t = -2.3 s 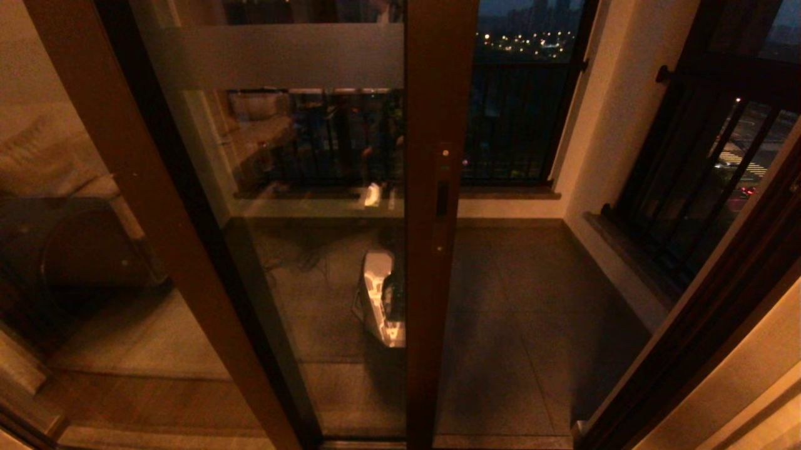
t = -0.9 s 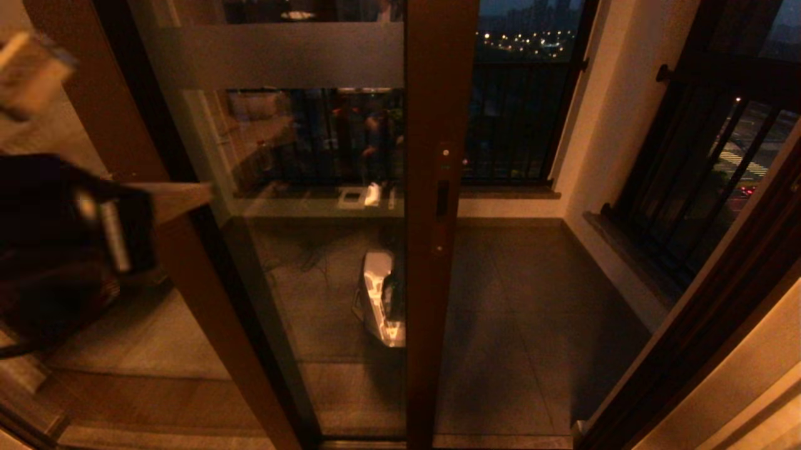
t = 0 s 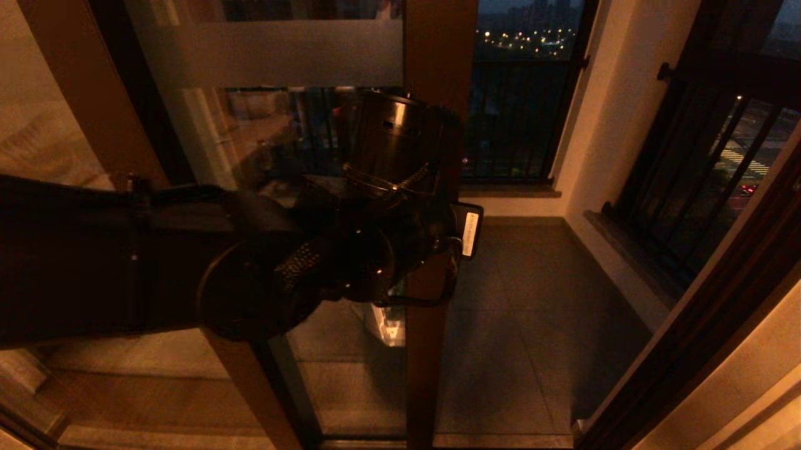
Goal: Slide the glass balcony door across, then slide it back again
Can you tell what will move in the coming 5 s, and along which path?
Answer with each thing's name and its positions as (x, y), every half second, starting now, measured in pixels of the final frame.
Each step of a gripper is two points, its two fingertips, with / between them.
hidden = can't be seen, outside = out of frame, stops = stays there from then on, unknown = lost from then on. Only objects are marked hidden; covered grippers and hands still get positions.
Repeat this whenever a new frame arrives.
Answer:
sliding glass door: (328, 194) (328, 194) (328, 194) (326, 194) (317, 194) (298, 194) (272, 194) (256, 194) (248, 194) (238, 195) (230, 195)
robot's left gripper: (458, 199)/(461, 200) (490, 178)/(492, 178) (489, 188)/(491, 188) (460, 186)/(462, 186) (440, 177)/(442, 177) (422, 167)/(424, 168) (401, 162)/(403, 162) (382, 164)/(384, 164) (363, 165)/(365, 165) (349, 164)/(351, 164) (340, 164)/(341, 164)

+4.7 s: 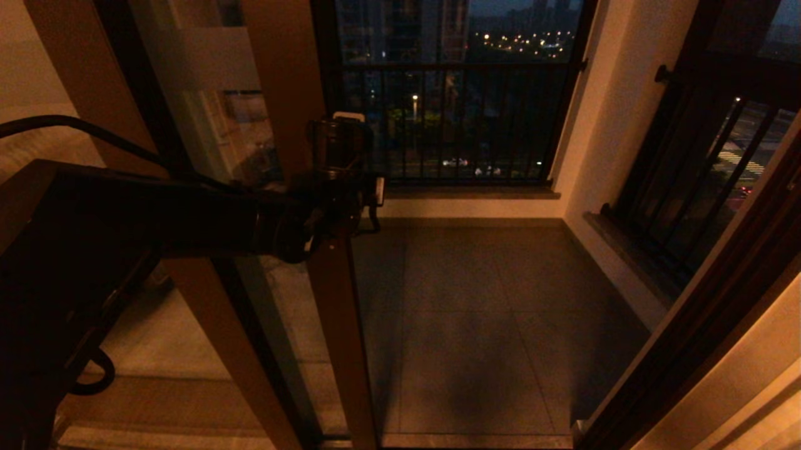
sliding glass door: (233, 195) (228, 196) (223, 196) (220, 197) (217, 197) (215, 198) (215, 198) (213, 193) stops
robot's left gripper: (345, 164)/(347, 164) (334, 163)/(336, 163) (326, 164)/(328, 164) (320, 164)/(321, 165) (317, 165)/(319, 165) (317, 165)/(319, 165) (318, 165)/(320, 166) (327, 168)/(328, 168) (349, 177)/(351, 178) (329, 178)/(331, 179) (310, 186)/(312, 186)

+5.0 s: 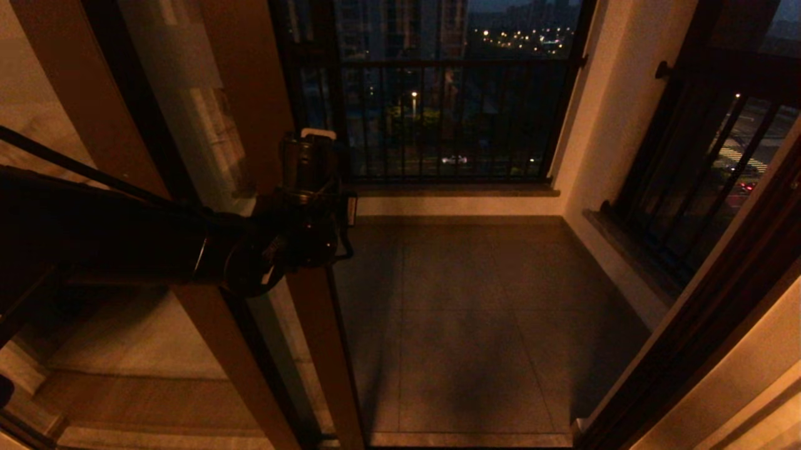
sliding glass door: (209, 193) (195, 193) (180, 194) stops
robot's left gripper: (310, 186)/(312, 186) (294, 185)/(296, 185) (283, 184)/(285, 184) (285, 183)/(288, 183) (264, 170)/(266, 171) (202, 217)/(205, 217) (211, 236)/(218, 235) (194, 228)/(248, 224) (252, 192)/(310, 192) (220, 191)/(282, 184) (233, 205)/(294, 200)

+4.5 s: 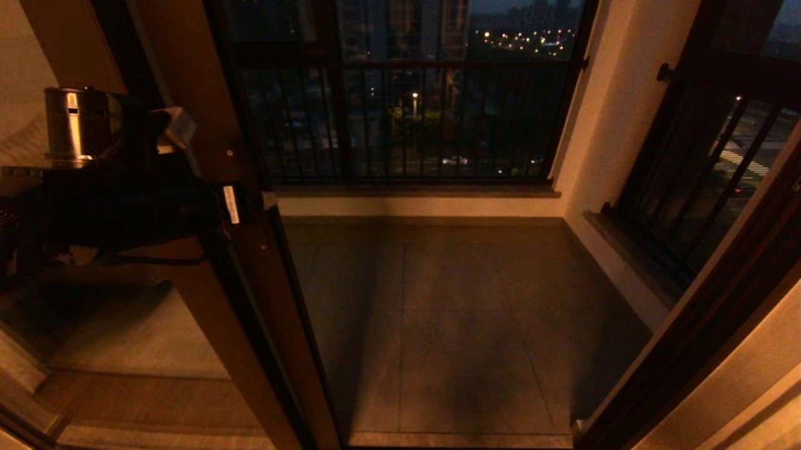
robot's left gripper: (220, 193)/(281, 186) (236, 207)/(296, 202) (252, 200)/(311, 196) (242, 210)/(303, 206) (240, 194)/(302, 191) (246, 192)/(306, 189) (250, 193)/(309, 189) (254, 192)/(312, 188) (263, 191)/(320, 188) (274, 192)/(331, 190) (281, 192)/(340, 191)

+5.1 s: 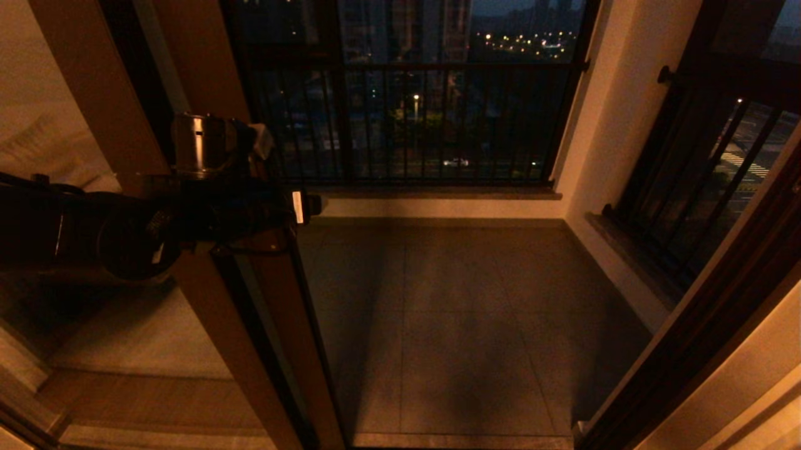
sliding glass door: (188, 196) (191, 194) (193, 194) (194, 194) (196, 194) (203, 194) (216, 194) (231, 194) (242, 194) (254, 194) (275, 194)
robot's left gripper: (282, 192)/(340, 191) (277, 191)/(337, 190) (277, 190)/(338, 189) (290, 191)/(351, 192) (296, 192)/(359, 193) (308, 192)/(372, 195) (320, 194)/(384, 197) (339, 192)/(404, 196) (357, 195)/(423, 201) (375, 197)/(442, 205) (393, 198)/(461, 206)

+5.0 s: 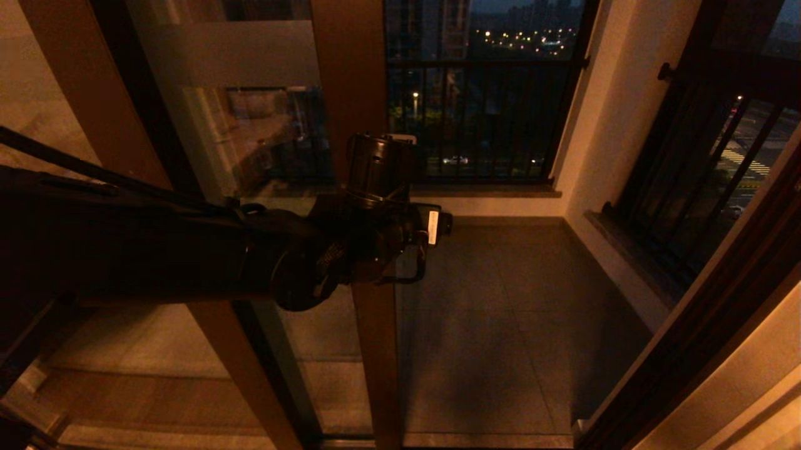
sliding glass door: (275, 194) (284, 194) (292, 194) (302, 194) (319, 194) (336, 194) (346, 194) stops
robot's left gripper: (393, 198)/(461, 206) (410, 195)/(478, 207) (421, 196)/(490, 207) (431, 196)/(500, 207) (447, 193)/(502, 201) (482, 196)/(485, 197) (496, 195)/(499, 195) (446, 205)/(449, 206) (175, 214)/(178, 215) outside outside

